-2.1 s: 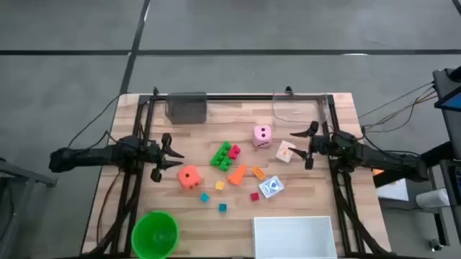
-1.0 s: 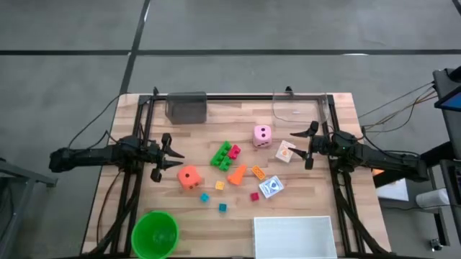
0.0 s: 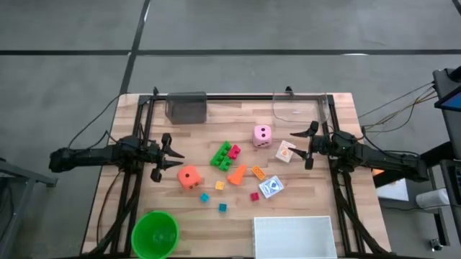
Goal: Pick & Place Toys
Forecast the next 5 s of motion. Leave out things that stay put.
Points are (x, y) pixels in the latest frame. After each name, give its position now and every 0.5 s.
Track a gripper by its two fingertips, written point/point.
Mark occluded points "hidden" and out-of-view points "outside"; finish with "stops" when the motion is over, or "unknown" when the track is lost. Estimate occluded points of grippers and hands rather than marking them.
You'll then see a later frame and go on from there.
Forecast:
robot's left gripper: (184, 158)/(183, 163) (184, 158)/(183, 163) (184, 158)/(183, 163) (185, 157)/(183, 163) (184, 153)/(183, 159) (184, 154)/(183, 159) (185, 151)/(184, 156) (185, 144)/(185, 149) (183, 138)/(185, 149) stops
robot's right gripper: (288, 148)/(290, 135) (287, 148)/(289, 136) (286, 150)/(288, 138) (286, 151)/(287, 139) (286, 146)/(289, 134) (286, 145)/(289, 133) (286, 154)/(286, 142) (285, 154)/(285, 143) (272, 151)/(273, 141) (256, 152)/(256, 140) (256, 155)/(255, 143)

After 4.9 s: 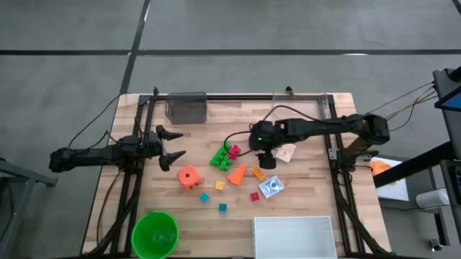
robot's right gripper: (256, 155)/(256, 143) (239, 169)/(236, 157) (233, 169)/(229, 156) (234, 168)/(229, 155) (232, 170)/(227, 151) (233, 168)/(229, 152) (231, 163)/(229, 150) (230, 158)/(230, 145) (240, 164)/(239, 151) (248, 169)/(247, 156) (256, 163)/(255, 151)

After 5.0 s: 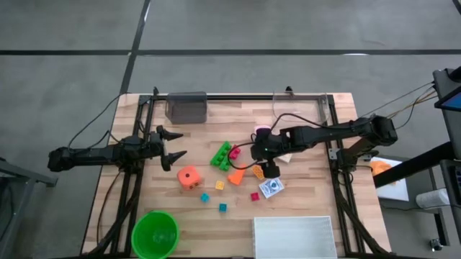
pink die: (262, 136) (262, 136) (262, 136) hidden hidden (260, 148) (248, 154) (253, 149) (268, 138) (277, 132) (277, 132)
robot's right gripper: (256, 163)/(255, 151) (263, 157)/(262, 145) (263, 147)/(264, 135) (264, 141)/(264, 134) (265, 141)/(265, 140) (263, 148)/(263, 147) (254, 153)/(254, 152) (262, 143)/(262, 143) (274, 127)/(274, 127) (278, 132)/(279, 130) (279, 145)/(281, 130)

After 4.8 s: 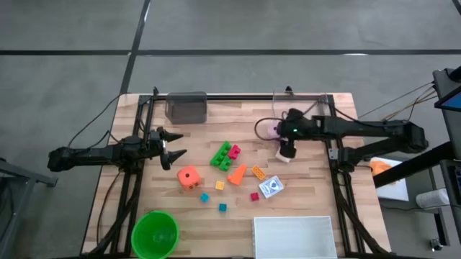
pink die: (277, 132) hidden hidden (279, 130) (272, 136) (262, 136) (278, 112) (290, 102) (290, 107) (287, 111) (287, 112)
robot's right gripper: (276, 140)/(279, 128) (279, 140)/(280, 127) (281, 137)/(281, 133) (283, 139)/(283, 137) (277, 137)/(277, 137) (269, 144)/(269, 143) (286, 114)/(286, 114) (295, 106)/(296, 106) (291, 108)/(291, 107) (289, 104)/(291, 102) (272, 122)/(280, 108)

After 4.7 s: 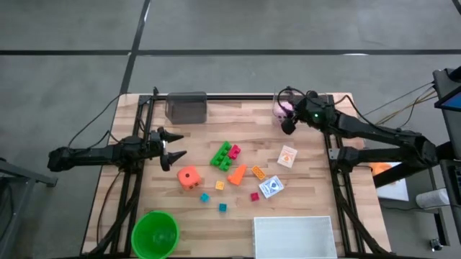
orange die: (189, 178) (189, 178) (189, 178) (189, 178) (189, 178) hidden (176, 189) (173, 189) (171, 187) (174, 184) (177, 181)
robot's left gripper: (184, 137)/(187, 152) (185, 140)/(186, 155) (187, 145)/(183, 161) (201, 161)/(199, 180) (197, 166)/(198, 186) (193, 169)/(195, 188) (193, 179)/(196, 192) (197, 182)/(198, 186) (180, 177)/(182, 191) (174, 182)/(174, 189) (201, 167)/(201, 174)
robot's right gripper: (281, 109)/(286, 103) (267, 133)/(273, 116) (262, 155)/(265, 137) (263, 166)/(266, 148) (270, 178)/(273, 159) (274, 179)/(276, 161) stops

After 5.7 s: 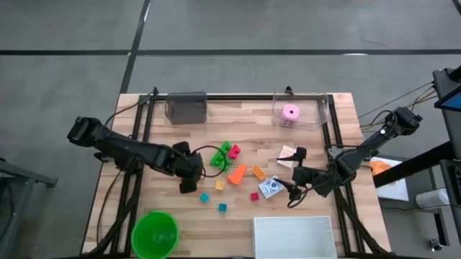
robot's left gripper: (193, 159)/(196, 174) (186, 160)/(192, 178) (184, 158)/(191, 176) (182, 157)/(189, 174) (184, 159)/(188, 172) (186, 158)/(190, 169) (193, 162)/(194, 166) stops

